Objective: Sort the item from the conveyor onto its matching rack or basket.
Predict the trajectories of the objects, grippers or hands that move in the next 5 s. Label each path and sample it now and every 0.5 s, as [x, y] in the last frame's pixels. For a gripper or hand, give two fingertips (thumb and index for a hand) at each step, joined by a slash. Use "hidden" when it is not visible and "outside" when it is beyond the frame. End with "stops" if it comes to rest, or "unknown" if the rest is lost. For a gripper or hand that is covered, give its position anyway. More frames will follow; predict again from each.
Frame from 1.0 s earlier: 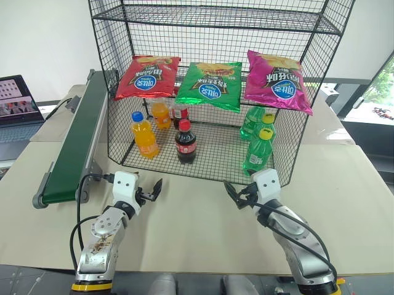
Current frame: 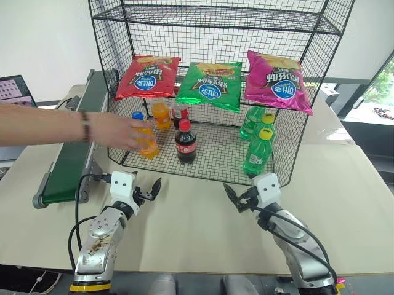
orange soda bottle with blue cap: [145, 136] [59, 79] [70, 64] [77, 72] [80, 81] [73, 96] [62, 114] [49, 136] [43, 157] [107, 148] [140, 139]
left gripper: [136, 171]/[161, 177] [136, 171]/[161, 177] [109, 171]/[137, 173] [65, 169]/[98, 167] [15, 170]/[52, 162] [8, 164]/[44, 157] [15, 154]/[50, 148] [22, 149]/[55, 144] [23, 152]/[54, 143] [92, 139]/[120, 134] [127, 130]/[151, 127]
right gripper: [223, 183]/[247, 173] [222, 180]/[246, 170] [211, 176]/[232, 161] [194, 171]/[209, 148] [171, 164]/[180, 133] [163, 168]/[165, 133] [160, 169]/[163, 132] [159, 164]/[164, 128] [158, 162]/[164, 125] [174, 162]/[189, 137] [179, 161]/[199, 142]
human hand: [140, 123]/[151, 125] [50, 68]/[66, 63] outside outside outside outside outside outside outside outside outside

